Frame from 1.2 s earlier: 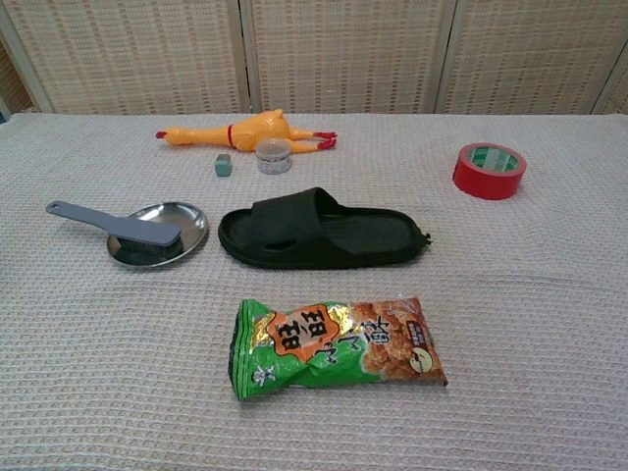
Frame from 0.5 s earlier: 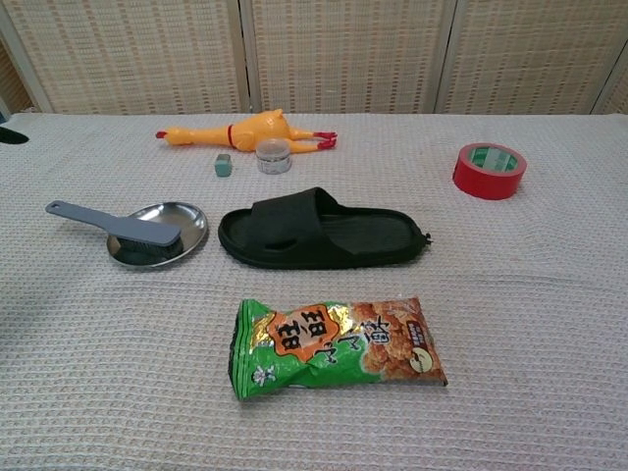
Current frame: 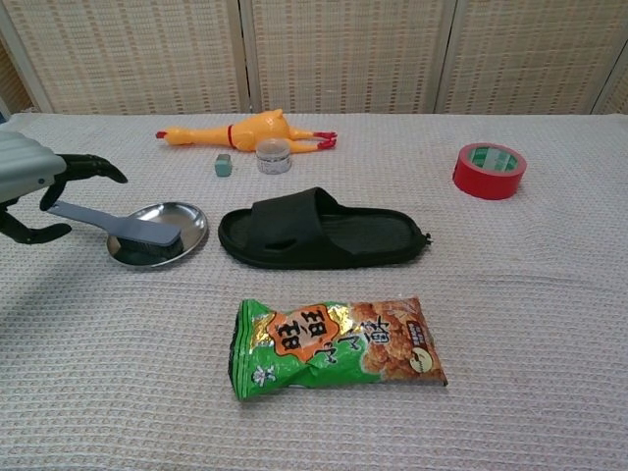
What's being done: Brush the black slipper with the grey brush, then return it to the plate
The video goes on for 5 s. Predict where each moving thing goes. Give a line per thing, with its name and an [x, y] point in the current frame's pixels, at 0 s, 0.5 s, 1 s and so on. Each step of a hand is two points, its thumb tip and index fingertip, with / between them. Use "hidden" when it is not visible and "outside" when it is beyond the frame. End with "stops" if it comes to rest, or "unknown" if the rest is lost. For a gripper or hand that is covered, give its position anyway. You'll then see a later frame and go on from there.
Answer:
grey brush: [124, 230] [124, 230] [124, 230] [119, 231] [114, 231] [118, 217] [123, 185] [157, 162] [217, 175] [235, 185] [241, 194]
black slipper: [319, 232] [319, 232] [319, 232] [319, 232] [319, 232] [319, 232] [319, 232] [317, 231] [307, 231] stops
left robot hand: [71, 228]/[127, 181] [110, 246]/[162, 205] [124, 245]/[167, 215] [121, 245]/[155, 221] [116, 245]/[144, 223] [121, 231]/[148, 208] [127, 198]/[151, 175] [157, 174]/[181, 149] [216, 187]/[240, 164] [232, 197]/[256, 174] [238, 206]/[263, 183]
right robot hand: outside outside outside outside outside outside [552, 233]/[481, 166] [453, 275]/[387, 227] [435, 281]/[371, 242] stops

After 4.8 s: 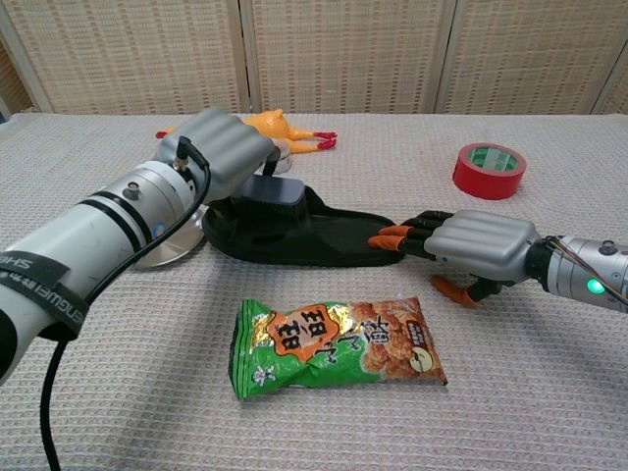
grey brush: [245, 189] [225, 199] [221, 201] [235, 203] [210, 201] [231, 205] [209, 201] [171, 203] [129, 224] [132, 230] [139, 228]
black slipper: [303, 231] [306, 231] [306, 231] [307, 230] [310, 229] [310, 227] [319, 224] stops
left robot hand: [241, 201]/[266, 178] [223, 211]/[248, 187] [219, 214]/[244, 189] [232, 215]/[256, 191] [211, 213]/[235, 189] [230, 217]/[255, 192] [210, 214]/[234, 189] [174, 216]/[196, 190] [131, 237]/[153, 211] [134, 242]/[170, 199] [145, 236]/[189, 184]
right robot hand: [432, 280]/[368, 242] [434, 275]/[370, 241] [435, 274]/[371, 241] [436, 272]/[372, 241] [438, 269]/[375, 239] [439, 267]/[376, 238] [446, 267]/[384, 235] [455, 272]/[390, 234] [453, 265]/[385, 221] [464, 255]/[393, 195] [481, 236]/[408, 164]

